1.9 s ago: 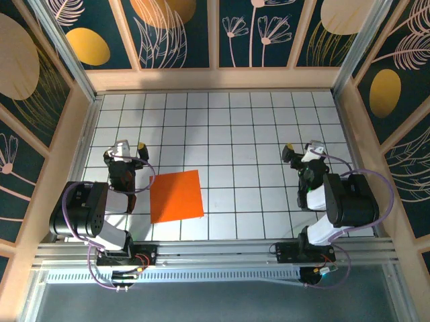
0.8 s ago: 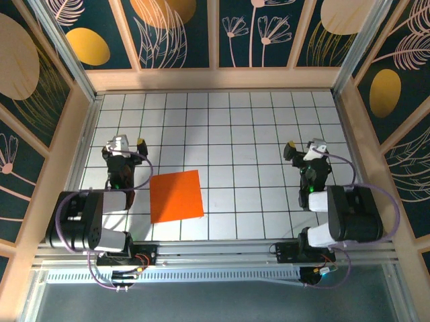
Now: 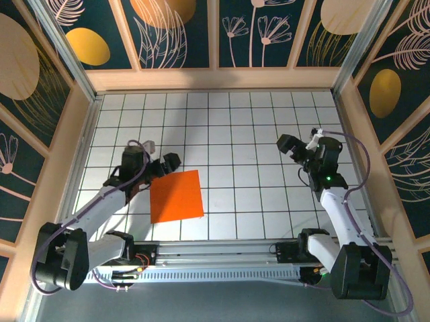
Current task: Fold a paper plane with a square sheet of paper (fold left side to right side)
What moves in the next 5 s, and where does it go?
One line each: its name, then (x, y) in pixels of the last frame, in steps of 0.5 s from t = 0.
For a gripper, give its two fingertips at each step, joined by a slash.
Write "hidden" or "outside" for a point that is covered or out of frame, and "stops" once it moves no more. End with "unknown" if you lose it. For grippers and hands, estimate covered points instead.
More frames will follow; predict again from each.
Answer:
orange square sheet of paper: (176, 196) (183, 193) (195, 188) (216, 178) (218, 178) (218, 178) (218, 178) (219, 176) (217, 176) (215, 175) (220, 172)
robot's left gripper: (161, 166)/(178, 158) (174, 186)/(191, 178) (191, 180)/(208, 174) (216, 170)/(233, 162) (214, 162)/(231, 155) (199, 183)/(211, 179) (200, 188)/(208, 185) (201, 187)/(208, 184) (202, 187)/(209, 184) (201, 186)/(212, 182) (184, 181)/(196, 173)
robot's right gripper: (281, 138)/(298, 145) (270, 142)/(287, 149) (272, 143)/(290, 150) (273, 146)/(291, 152) (264, 147)/(282, 151) (234, 156)/(254, 155) (220, 164)/(241, 159) (219, 166)/(239, 160) (216, 172)/(231, 167) (218, 172)/(225, 170) (221, 167)/(225, 166)

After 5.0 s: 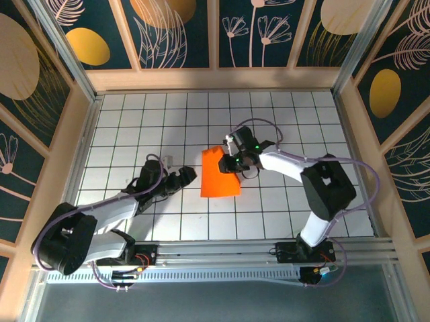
orange square sheet of paper: (220, 172) (233, 150) (220, 158) (221, 157) (222, 157) (217, 172) (213, 182) (213, 181) (217, 180) (221, 179) (223, 178)
robot's left gripper: (185, 181)/(196, 173) (187, 160)/(194, 160) (198, 147)/(202, 153) (209, 153)/(209, 154) (208, 154)/(208, 154) (203, 181)/(203, 181) (199, 185)/(199, 185) (198, 184)/(201, 183) (204, 178)/(212, 175) (215, 180)/(224, 177) (218, 181)/(221, 180)
robot's right gripper: (221, 167)/(225, 167) (228, 148)/(230, 146) (223, 155)/(223, 153) (226, 147)/(227, 145) (231, 147)/(236, 143) (246, 155)/(253, 155) (237, 172)/(237, 172) (233, 179)/(233, 179) stops

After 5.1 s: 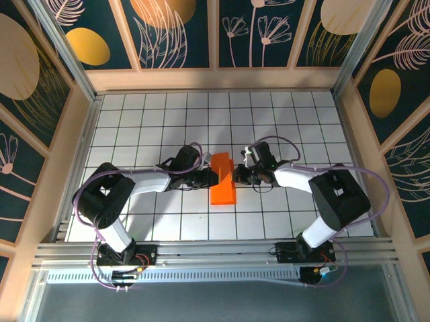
robot's left gripper: (219, 181)/(220, 181) (219, 181)/(219, 181) (219, 181)/(219, 181) (216, 177)/(220, 176) (207, 178)/(216, 176) (209, 183)/(217, 181) stops
robot's right gripper: (233, 176)/(234, 176) (230, 171)/(240, 172) (222, 172)/(228, 173) (226, 175)/(226, 175) (227, 178)/(227, 178) (228, 179)/(229, 179) (228, 179)/(229, 179) (238, 171)/(243, 172) (249, 169)/(255, 171) stops

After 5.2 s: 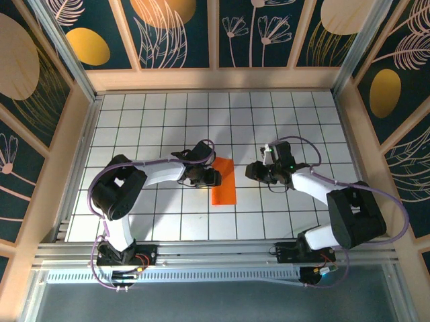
robot's left gripper: (210, 184)/(219, 183) (210, 184)/(219, 183) (210, 184)/(219, 183) (210, 184)/(219, 183) (210, 184)/(219, 183) (210, 184)/(219, 183) (210, 184)/(219, 183) (210, 183)/(219, 183) (208, 175)/(220, 174) (220, 176)/(223, 176) (218, 182)/(220, 182)
robot's right gripper: (246, 172)/(252, 173) (237, 179)/(241, 180) (235, 178)/(236, 178) (243, 171)/(244, 171) (244, 172)/(245, 172) (242, 173)/(243, 174) (229, 181)/(230, 181) stops

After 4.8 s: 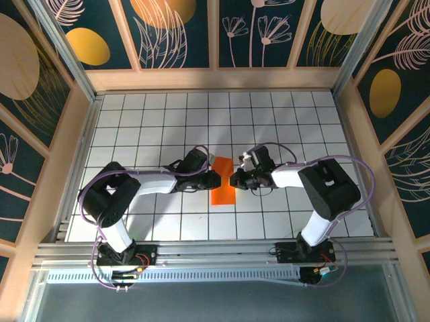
robot's left gripper: (219, 182)/(221, 181) (214, 184)/(216, 184) (207, 183)/(208, 183) (217, 178)/(217, 178) (219, 184)/(219, 184) (219, 185)/(219, 185) (219, 185)/(219, 185) (219, 185)/(220, 185) (219, 185)/(219, 185) (213, 195)/(213, 195) (213, 190)/(213, 190)
robot's right gripper: (230, 183)/(230, 183) (230, 183)/(230, 183) (230, 183)/(230, 183) (230, 183)/(230, 183) (229, 183)/(229, 183) (229, 183)/(229, 183) (229, 175)/(229, 175) (221, 174)/(221, 174) stops

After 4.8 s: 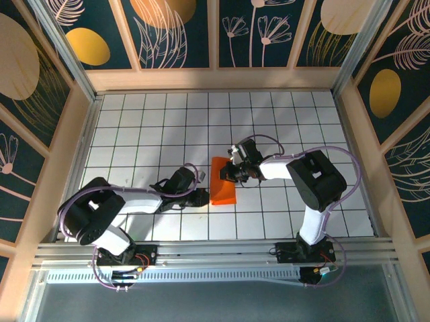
robot's left gripper: (210, 198)/(210, 198) (218, 188)/(218, 188) (217, 197)/(217, 197) (212, 204)/(212, 204) (215, 186)/(215, 186) (216, 192)/(216, 192) (217, 193)/(217, 193) (218, 193)/(218, 193) (220, 189)/(220, 189) (219, 185)/(219, 185) (217, 182)/(217, 182)
robot's right gripper: (220, 176)/(220, 176) (220, 176)/(220, 176) (220, 176)/(220, 176) (220, 176)/(220, 177) (220, 176)/(220, 176) (220, 176)/(220, 176) (221, 169)/(221, 169) (226, 195)/(226, 195) stops

